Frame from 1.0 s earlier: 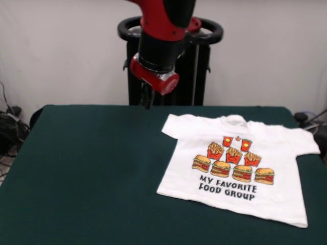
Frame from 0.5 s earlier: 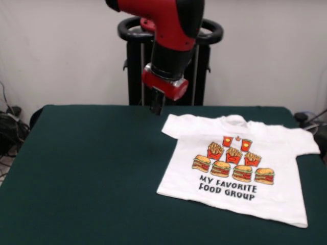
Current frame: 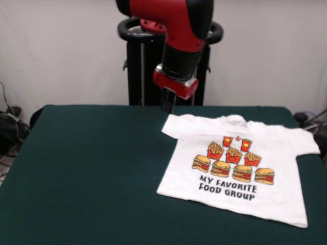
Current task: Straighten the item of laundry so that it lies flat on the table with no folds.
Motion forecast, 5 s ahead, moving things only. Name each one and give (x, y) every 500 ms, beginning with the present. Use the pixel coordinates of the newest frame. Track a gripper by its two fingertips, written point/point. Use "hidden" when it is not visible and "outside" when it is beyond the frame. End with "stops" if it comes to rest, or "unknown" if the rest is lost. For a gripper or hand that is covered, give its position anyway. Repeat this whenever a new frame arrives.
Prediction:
gripper: (167, 111)/(167, 111) (169, 115)/(169, 115) (180, 119)/(180, 119) (180, 118)/(180, 118) (181, 122)/(181, 122) (184, 127)/(184, 127) (184, 127)/(184, 127) (180, 124)/(180, 124) (172, 124)/(172, 124) stops

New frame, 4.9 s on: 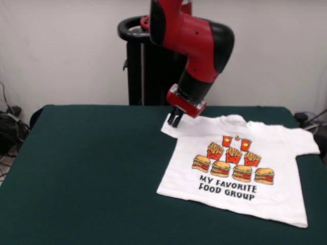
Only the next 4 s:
gripper: (172, 124)/(172, 124) (169, 124)/(169, 124) (164, 123)/(164, 123) (160, 124)/(160, 124) (158, 124)/(158, 124) (168, 125)/(168, 125) (187, 119)/(187, 119) (177, 114)/(177, 114) (144, 125)/(144, 125)

